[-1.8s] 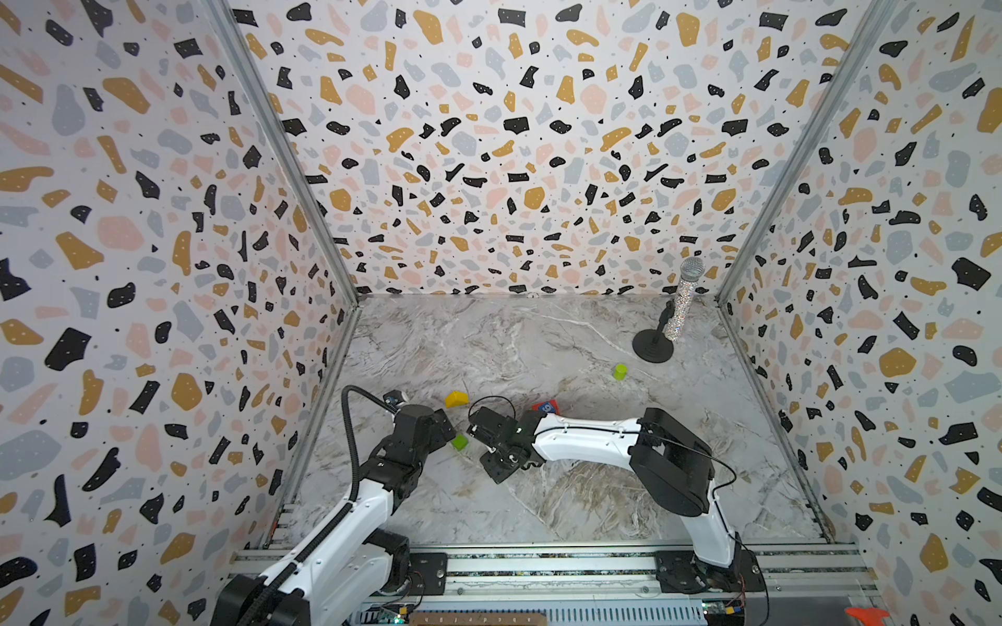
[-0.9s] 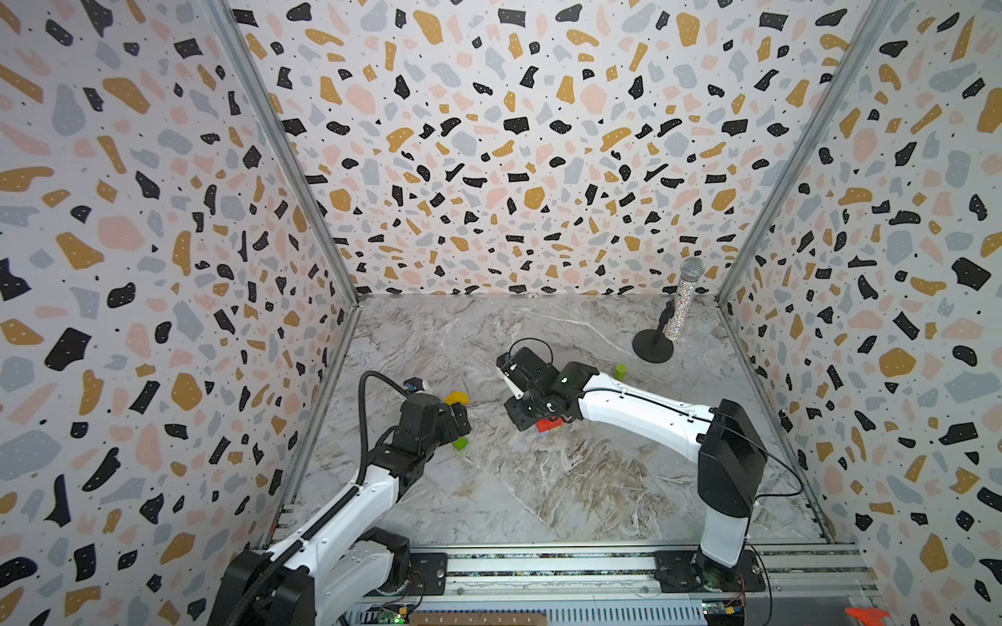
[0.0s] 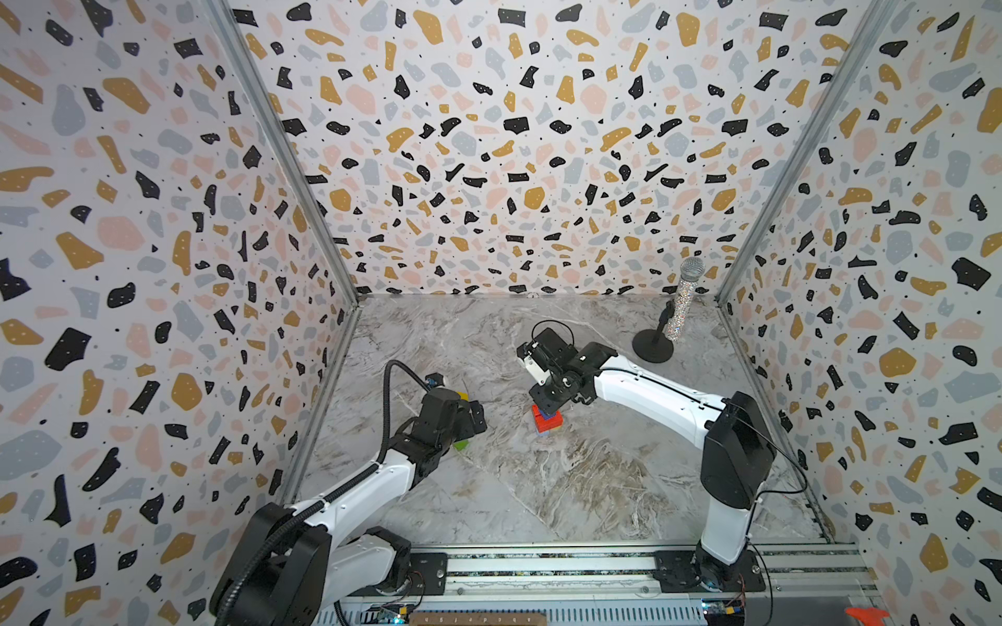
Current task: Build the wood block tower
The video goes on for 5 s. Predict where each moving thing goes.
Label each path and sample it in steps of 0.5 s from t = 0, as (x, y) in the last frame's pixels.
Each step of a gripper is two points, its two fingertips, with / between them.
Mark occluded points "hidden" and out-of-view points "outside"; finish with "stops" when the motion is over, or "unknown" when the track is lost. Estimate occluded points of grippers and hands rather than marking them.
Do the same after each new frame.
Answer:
robot's left gripper: (446, 417)/(481, 407) (446, 417)/(481, 406) (446, 417)/(481, 407) (445, 418)/(481, 407) (445, 418)/(481, 407) (445, 418)/(481, 408) (445, 418)/(481, 407) (444, 411)/(480, 400) (423, 398)/(460, 385) (448, 409)/(473, 407) (451, 427)/(473, 430)
robot's right gripper: (539, 402)/(548, 394) (540, 403)/(550, 395) (540, 405)/(549, 397) (541, 406)/(550, 399) (541, 409)/(550, 401) (541, 410)/(551, 401) (539, 411)/(553, 400) (535, 404)/(553, 391) (519, 398)/(536, 384) (541, 399)/(559, 387) (556, 411)/(574, 400)

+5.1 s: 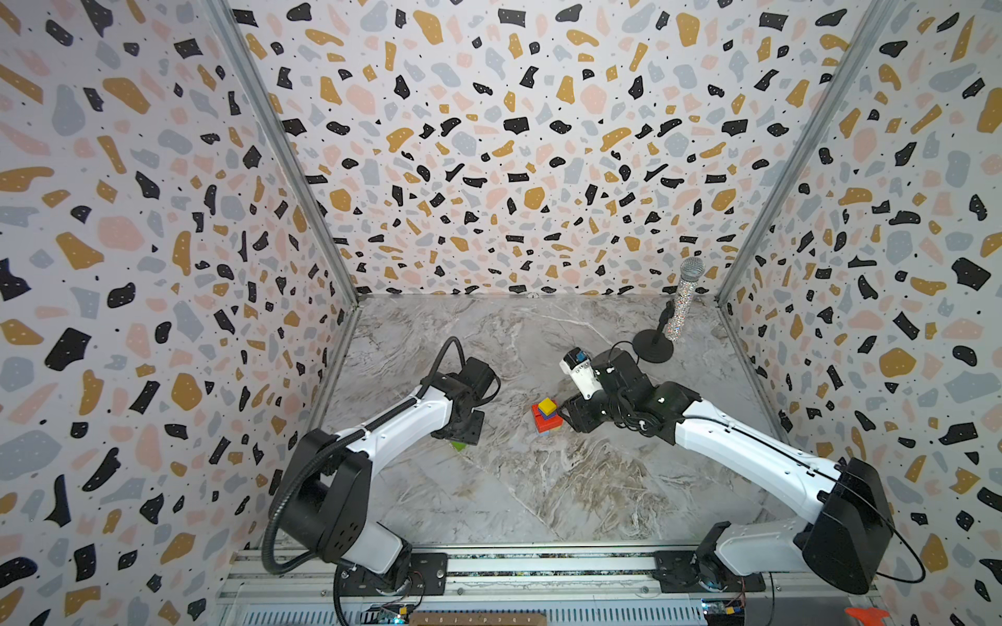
green cube: (459, 443) hidden (457, 441) (457, 441) hidden hidden hidden hidden (546, 404) stops
robot's left gripper: (450, 431)/(472, 435) (453, 439)/(472, 443) (454, 434)/(468, 437) (457, 434)/(466, 436) (478, 408)/(487, 410) (521, 382)/(530, 386) (547, 388)/(556, 394) (552, 394)/(560, 400) stops
robot's right gripper: (558, 412)/(575, 401) (557, 410)/(574, 399) (557, 411)/(574, 400) (558, 409)/(579, 396) (568, 399)/(601, 385) (594, 403)/(627, 397) (600, 414)/(630, 411) stops

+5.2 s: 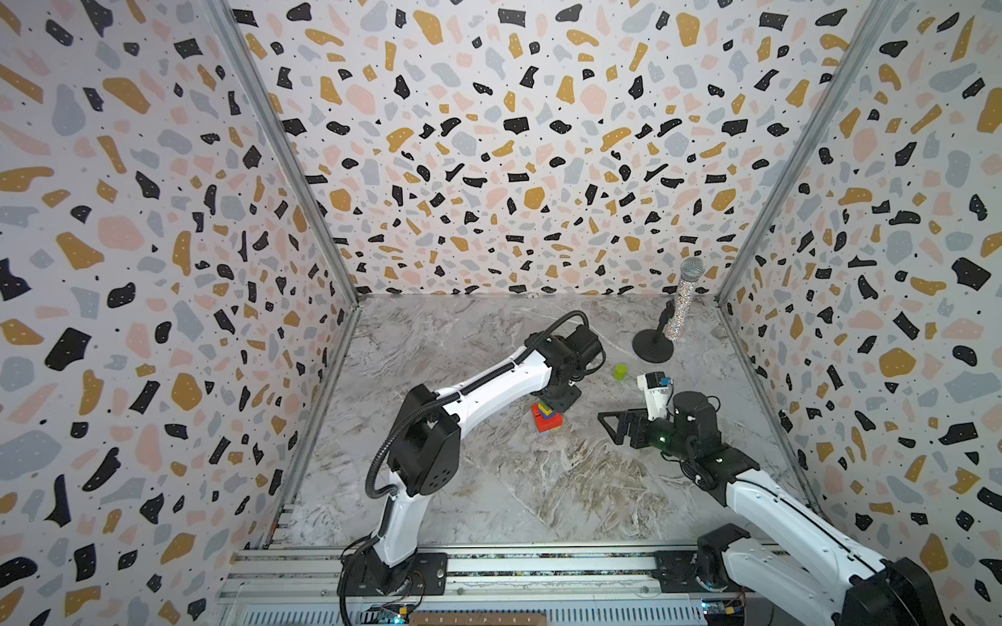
robot's left gripper: (551, 397)/(558, 403) (550, 397)/(557, 403) (549, 398)/(556, 404) (548, 395)/(558, 404) (542, 389)/(564, 408) (522, 366)/(557, 388) (479, 382)/(520, 388) (460, 407)/(501, 408) (465, 415)/(504, 415) stops
robot's right gripper: (600, 416)/(627, 413) (600, 416)/(627, 413) (599, 416)/(627, 414) (599, 416)/(627, 414) (599, 416)/(626, 414) (602, 410)/(630, 408) (605, 382)/(634, 383) (602, 363)/(627, 363) (607, 365)/(633, 364) stops

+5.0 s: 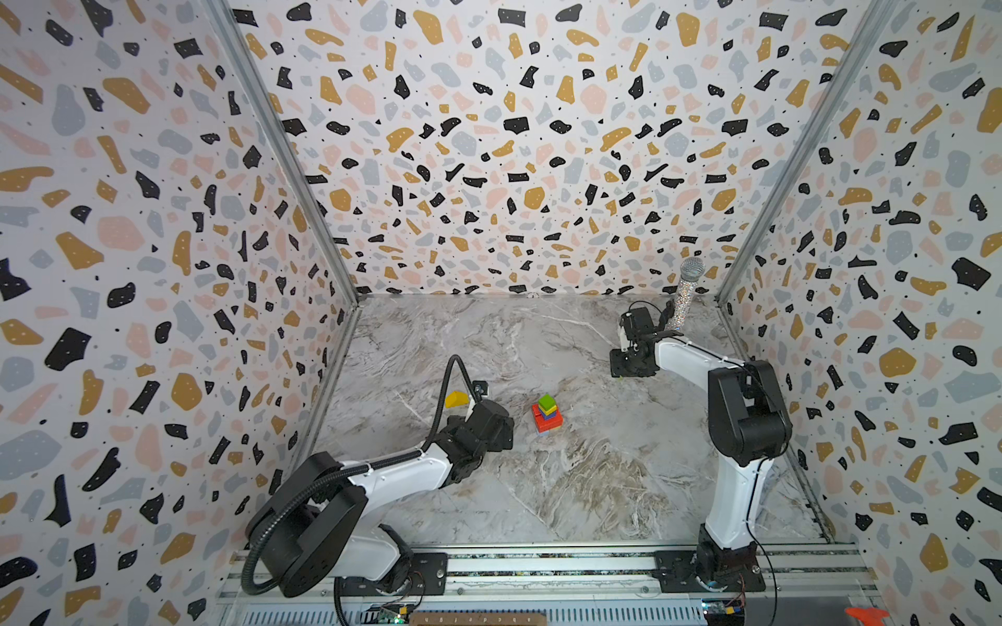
robot's right gripper: (612, 369)/(629, 369) (614, 368)/(625, 368) (603, 364)/(614, 363) (572, 353)/(584, 350) (555, 373)/(567, 367) (547, 392)/(559, 386) stops

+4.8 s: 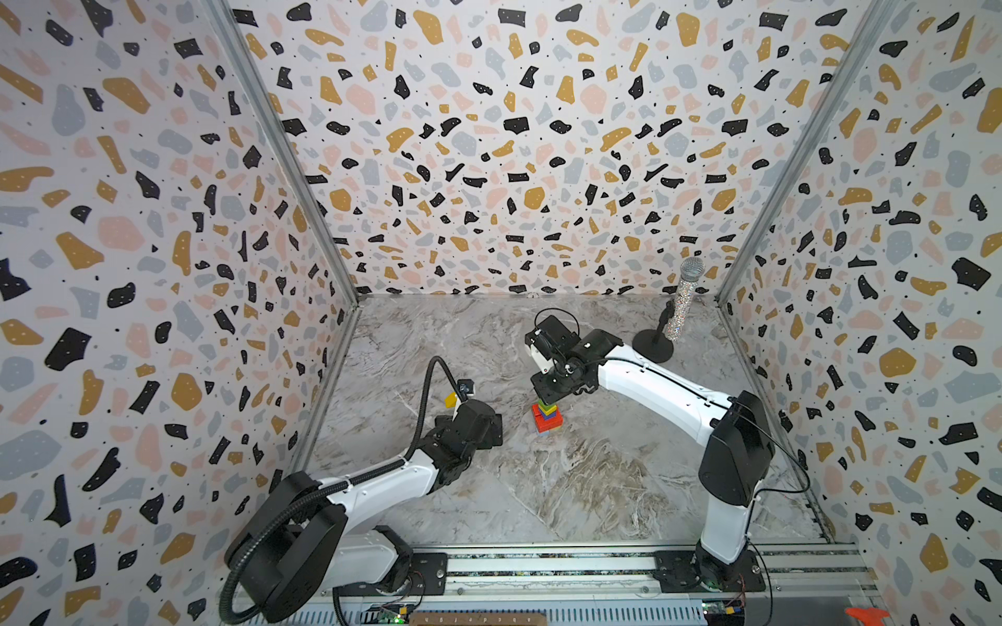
robot's left gripper: (457, 418)/(495, 417) (457, 419)/(495, 418) (456, 419)/(494, 418) (434, 409)/(473, 402) (420, 392)/(450, 382) (428, 391)/(448, 383) (435, 408)/(439, 404) (446, 410)/(446, 410) (450, 396)/(450, 396) (436, 389)/(448, 381) (446, 386)/(467, 374)
robot's right gripper: (540, 394)/(551, 388) (539, 395)/(552, 388) (538, 395)/(553, 387) (540, 372)/(560, 361) (589, 376)/(624, 369) (597, 399)/(626, 397) (596, 398)/(622, 396) stops

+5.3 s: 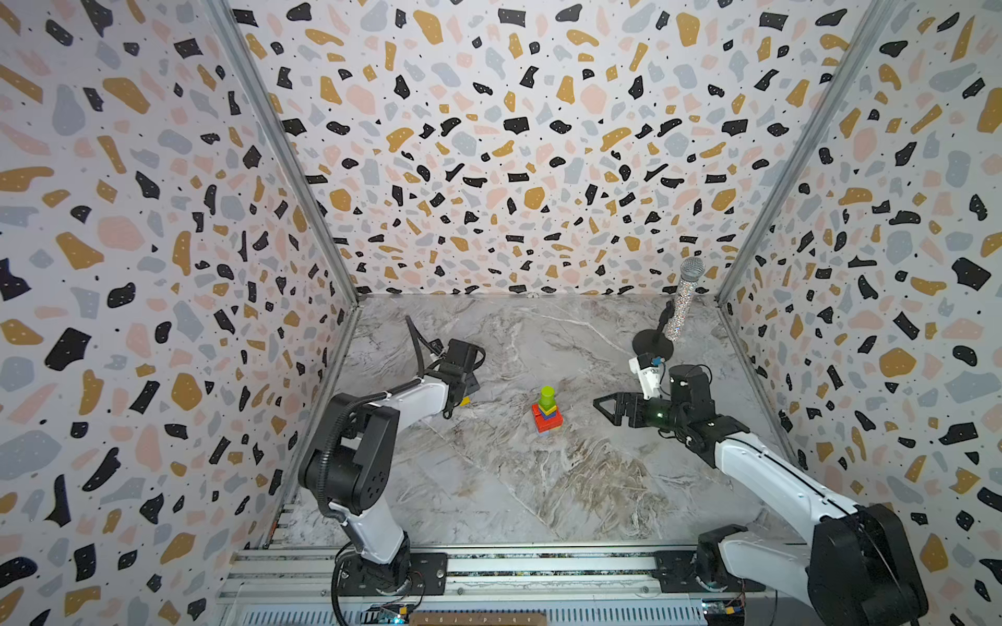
robot's left gripper: (445, 387)/(465, 378) (450, 391)/(462, 386) (453, 391)/(462, 387) (462, 363)/(472, 361) (510, 348)/(521, 349) (527, 369)/(538, 372) (540, 376)/(551, 380) (547, 380)/(557, 384) stops

